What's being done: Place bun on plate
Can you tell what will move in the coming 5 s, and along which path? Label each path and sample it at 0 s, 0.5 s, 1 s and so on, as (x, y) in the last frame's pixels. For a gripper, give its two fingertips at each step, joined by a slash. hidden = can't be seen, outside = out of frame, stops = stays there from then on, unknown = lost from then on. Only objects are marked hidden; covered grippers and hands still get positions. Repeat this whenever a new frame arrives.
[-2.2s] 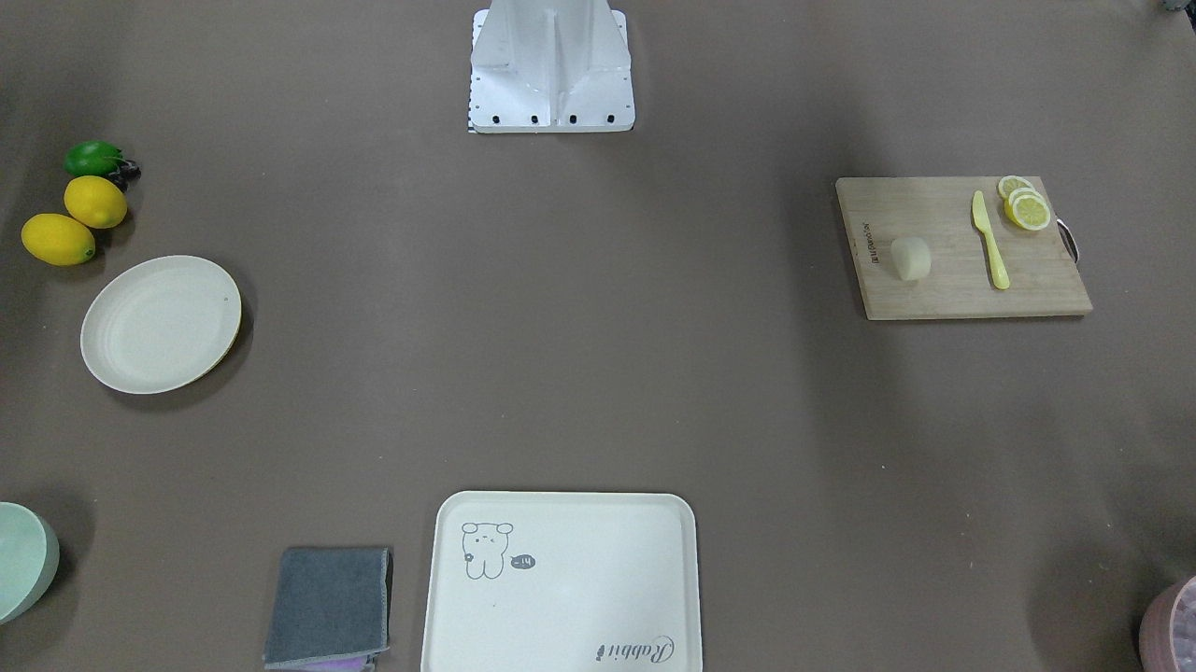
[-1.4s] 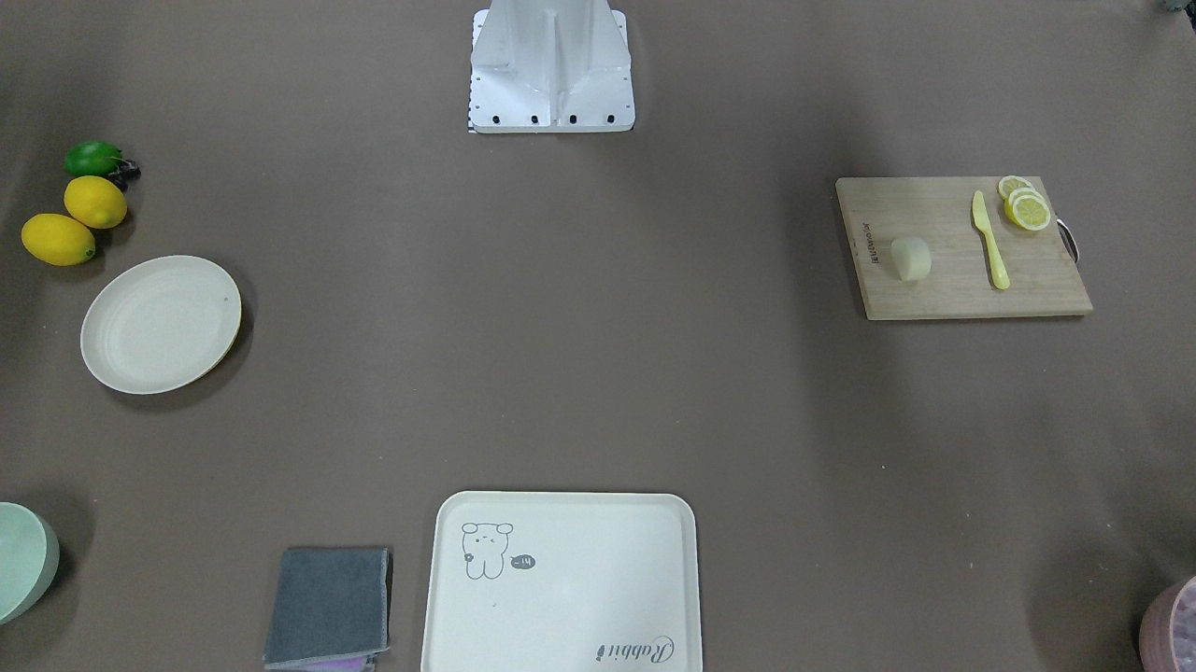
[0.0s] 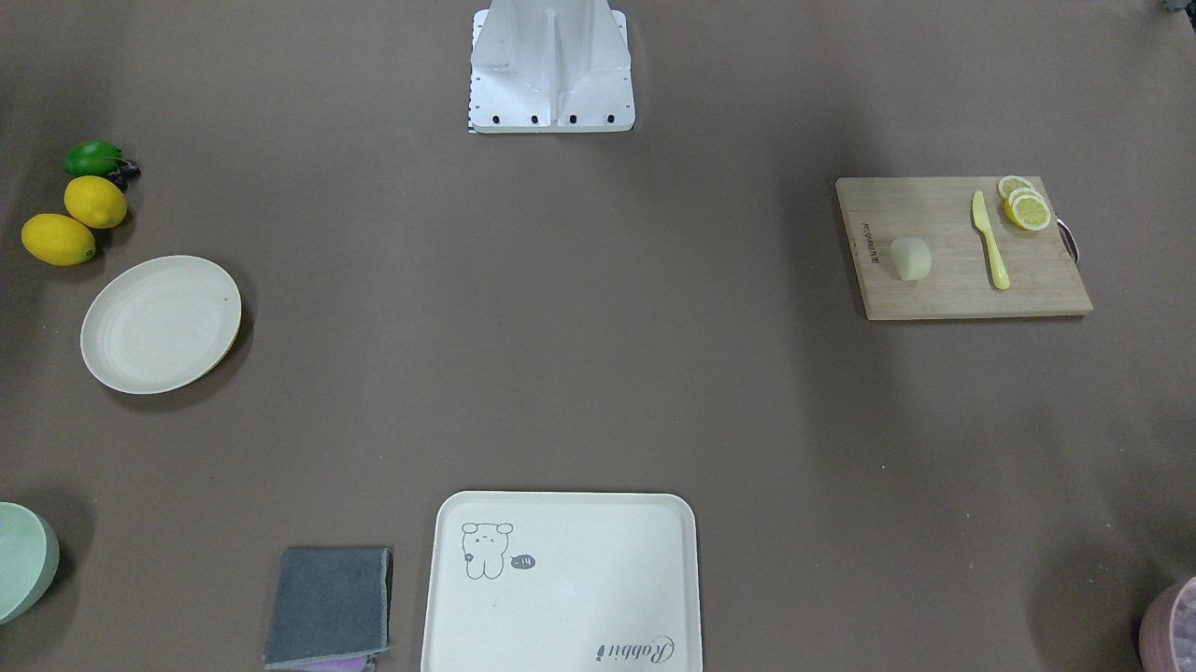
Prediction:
robot's right gripper: outside outside outside outside outside outside outside (64, 332)/outside (104, 330)/(41, 353) (114, 326)/(53, 348) (105, 336)/(80, 345)

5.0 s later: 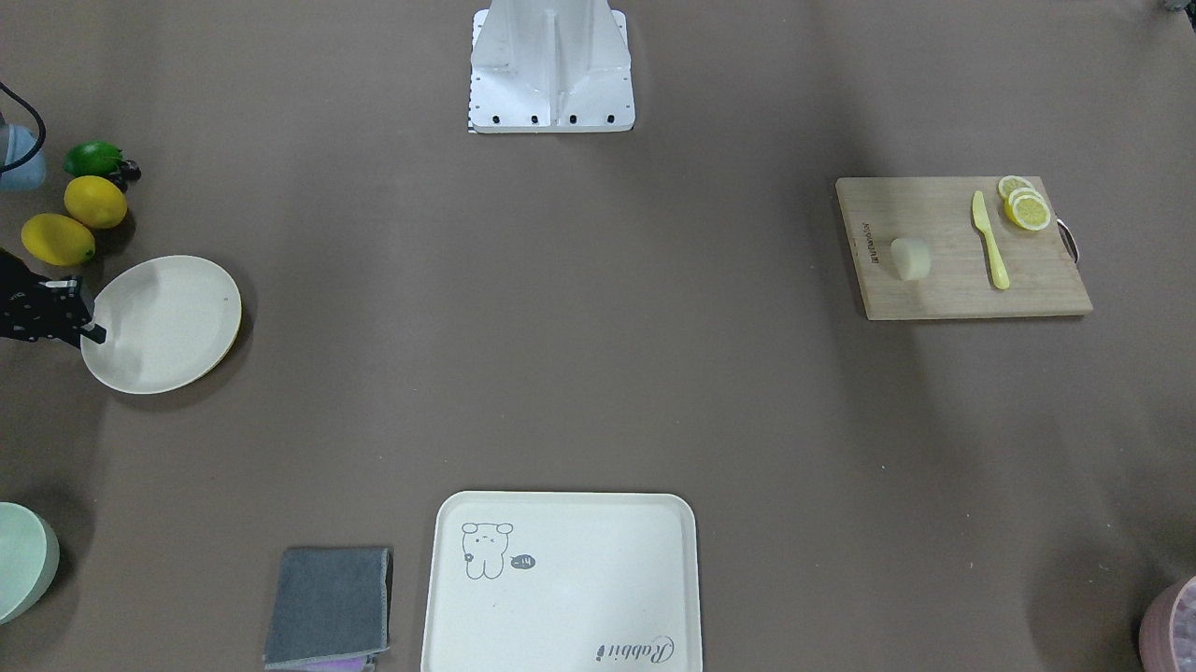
round cream plate: (161, 325) (165, 319) (170, 314) (311, 310) (454, 306) (544, 303) (554, 299) (563, 295) stops
robot's left gripper: outside outside outside outside outside outside outside outside outside/(1177, 264) (1078, 261)/(1022, 260) (973, 267)/(913, 262)
robot's right gripper: (103, 337)/(82, 344) (97, 339)/(95, 340) (98, 331)/(96, 332) (224, 345)/(222, 346) (407, 337)/(405, 337) (485, 308)/(482, 308) (497, 300)/(495, 301) (509, 295)/(481, 303) (484, 293)/(418, 304) (361, 313)/(288, 323) (295, 324)/(221, 332)

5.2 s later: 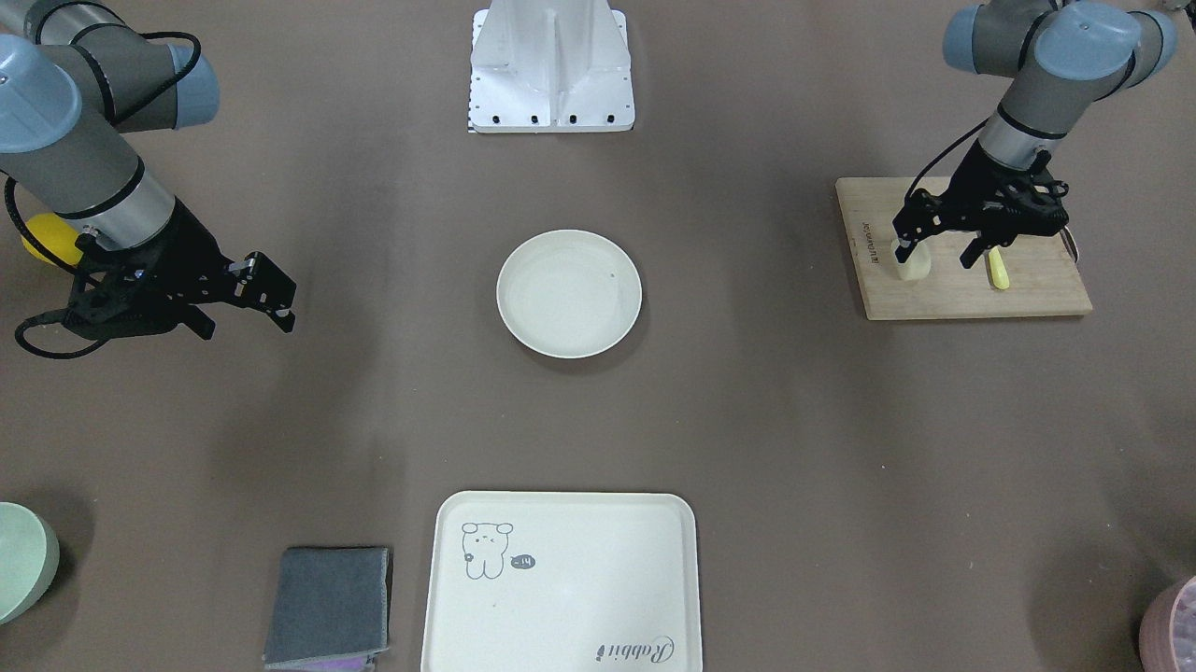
pale steamed bun: (910, 258) (910, 258) (910, 258) (908, 258) (906, 258) (843, 271) (778, 285) (680, 289) (567, 289) (559, 291) (556, 294)
robot's left gripper: (961, 267)/(901, 262) (952, 269)/(893, 263) (948, 267)/(889, 262) (927, 267)/(896, 264) (912, 265)/(907, 265) (890, 278)/(883, 277) (808, 303)/(797, 302) (645, 279)/(633, 279) (564, 295)/(553, 295) (564, 301)/(548, 301) (579, 298)/(542, 298)
robot's right gripper: (289, 327)/(215, 334) (286, 329)/(212, 335) (286, 329)/(211, 335) (286, 328)/(211, 335) (287, 328)/(212, 335) (289, 328)/(214, 335) (285, 331)/(211, 336) (273, 332)/(198, 336) (263, 335)/(189, 338) stops

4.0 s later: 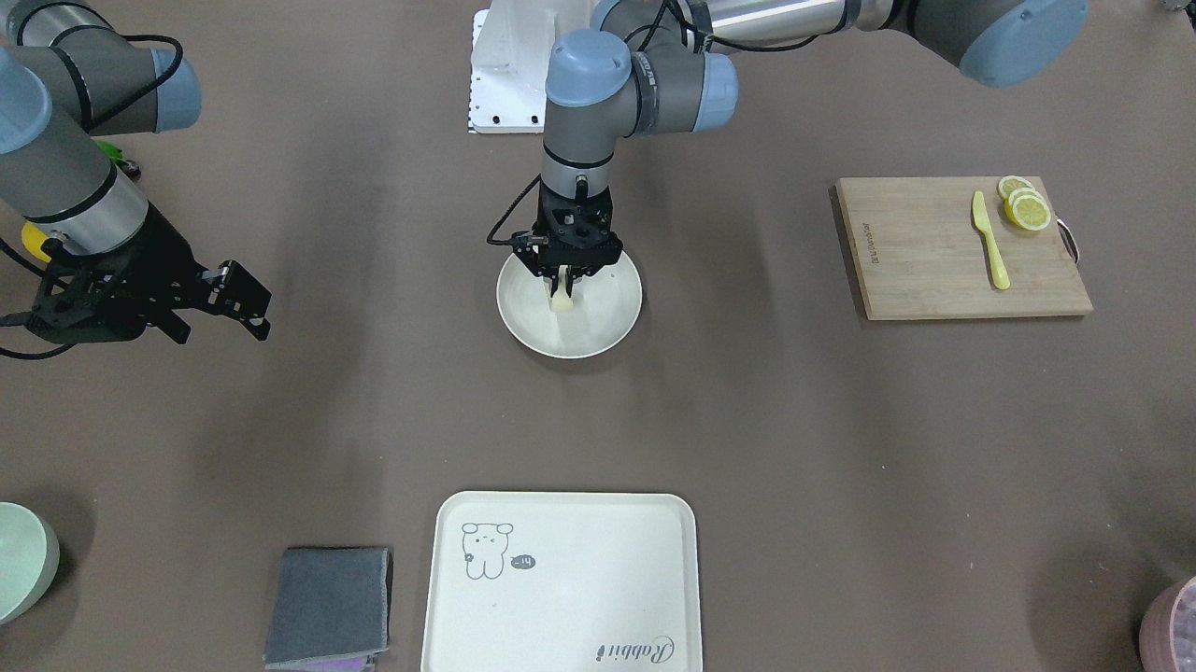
robot's left gripper: (563, 296)/(552, 296) (565, 301)/(548, 301) (580, 297)/(541, 297) (618, 286)/(553, 284) (709, 326)/(639, 325) (845, 358)/(774, 362) (1039, 356)/(963, 359) outside/(1169, 298) outside stops
robot's right gripper: (263, 335)/(189, 338) (260, 335)/(185, 338) (257, 336)/(181, 339) (247, 339)/(171, 341) (184, 352)/(105, 357) (5, 362)/outside outside outside outside stops

